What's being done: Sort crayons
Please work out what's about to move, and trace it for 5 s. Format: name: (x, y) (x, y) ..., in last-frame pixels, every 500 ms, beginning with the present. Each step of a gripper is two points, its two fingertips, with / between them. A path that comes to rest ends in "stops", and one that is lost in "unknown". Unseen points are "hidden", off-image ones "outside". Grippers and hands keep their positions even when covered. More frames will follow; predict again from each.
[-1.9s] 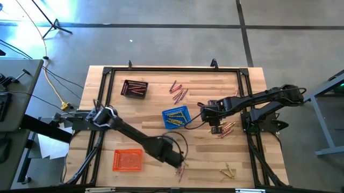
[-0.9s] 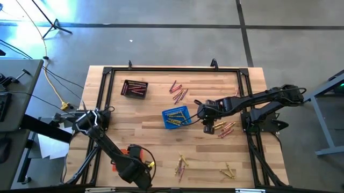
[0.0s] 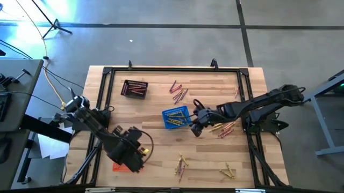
robot's left gripper: (131, 136)/(135, 140) (123, 124)/(127, 127) (123, 117)/(127, 120) (122, 113)/(125, 118) (122, 113)/(125, 117) (122, 113)/(125, 118) (123, 112)/(125, 117) stops
robot's right gripper: (190, 125)/(192, 123) (190, 138)/(192, 136) (187, 143)/(189, 140) (179, 155)/(181, 152) (184, 160)/(186, 157) (186, 162)/(189, 159) (189, 159)/(189, 159) (183, 149)/(184, 149) (176, 118)/(177, 118) (176, 120)/(178, 117) (178, 141)/(182, 139)

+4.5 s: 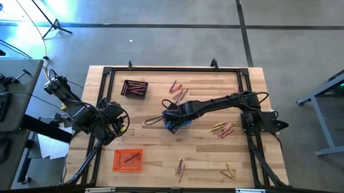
robot's left gripper: (124, 111)/(127, 115) (124, 111)/(127, 115) (127, 114)/(129, 118) (137, 126)/(139, 131) (137, 126)/(139, 131) (137, 126)/(138, 131) (136, 125)/(138, 130) (136, 125)/(137, 130) (135, 125)/(137, 130) (136, 124)/(137, 129) (138, 121)/(140, 126)
robot's right gripper: (176, 120)/(178, 117) (178, 141)/(182, 139) (182, 158)/(185, 156) (183, 159)/(187, 157) (180, 169)/(184, 168) (183, 173)/(187, 172) (183, 172)/(187, 171) (182, 173)/(185, 172) (187, 169)/(188, 169) (190, 163)/(190, 163) (180, 137)/(181, 136)

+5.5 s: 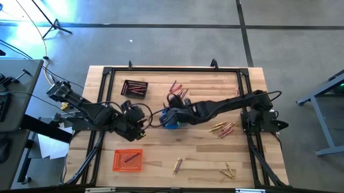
pink crayon: (166, 108) (167, 100) (168, 93) (169, 90) (166, 92) (161, 97) (161, 97) (161, 97) (159, 97) (146, 93) (134, 89)
robot's left gripper: (145, 114)/(147, 118) (145, 105)/(148, 109) (143, 101)/(146, 104) (157, 108)/(158, 112) (158, 98)/(159, 100) (161, 102)/(162, 105) (166, 101)/(167, 105) (166, 102)/(166, 102) (164, 101)/(164, 101) (136, 90)/(137, 90) (126, 88)/(127, 89)
robot's right gripper: (166, 108)/(166, 108) (165, 99)/(165, 98) (166, 91)/(167, 91) (173, 87)/(173, 87) (165, 94)/(166, 93) (162, 97)/(162, 96) (162, 98)/(162, 97) (162, 98)/(162, 97) (165, 101)/(167, 98) (177, 106)/(180, 103) (178, 108)/(181, 105)

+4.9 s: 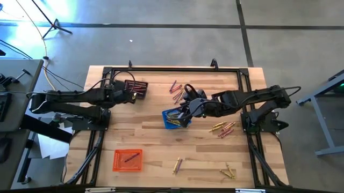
robot's left gripper: (126, 89)/(127, 89) (128, 87)/(131, 88) (146, 95)/(148, 96) (156, 102)/(157, 104) (156, 104)/(157, 105) (156, 108)/(156, 110) (155, 116)/(155, 118) (148, 118)/(147, 119) (121, 111)/(118, 113) (109, 106)/(105, 108) (109, 106)/(105, 108)
robot's right gripper: (178, 108)/(181, 105) (178, 109)/(181, 105) (187, 107)/(191, 104) (209, 131)/(211, 128) (191, 162)/(192, 159) (187, 163)/(186, 161) (180, 170)/(181, 168) (176, 167)/(178, 165) (179, 164)/(181, 164) stops

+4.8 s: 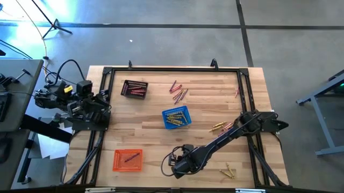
purple crayon: hidden hidden hidden hidden hidden hidden hidden (134, 148) (133, 151) (130, 153) (128, 154)
robot's right gripper: (181, 164)/(182, 164) (180, 165)/(182, 165) (181, 163)/(183, 163) (183, 161)/(185, 162) (184, 161)/(185, 161) (184, 160)/(184, 160) (164, 145)/(164, 145) (132, 147)/(132, 147) (131, 155)/(131, 154) (131, 155)/(132, 153) (129, 165)/(130, 163)

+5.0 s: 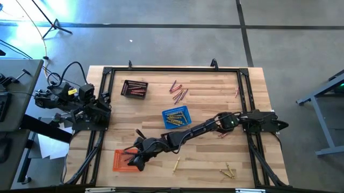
robot's left gripper: (111, 112)/(108, 114) (112, 110)/(109, 113) (117, 93)/(115, 95) (116, 96)/(114, 99) (116, 98)/(114, 101) (116, 98)/(114, 101) (116, 98)/(114, 101) (116, 98)/(114, 101) (117, 96)/(115, 98) (122, 94)/(120, 96) (124, 91)/(122, 92)
robot's right gripper: (129, 165)/(130, 163) (143, 165)/(145, 163) (165, 163)/(168, 162) (178, 166)/(181, 167) (176, 163)/(178, 163) (177, 164)/(179, 165) (178, 164)/(179, 164) (171, 153)/(172, 153) (178, 123)/(179, 123) (176, 111)/(177, 110) (175, 114)/(176, 114)

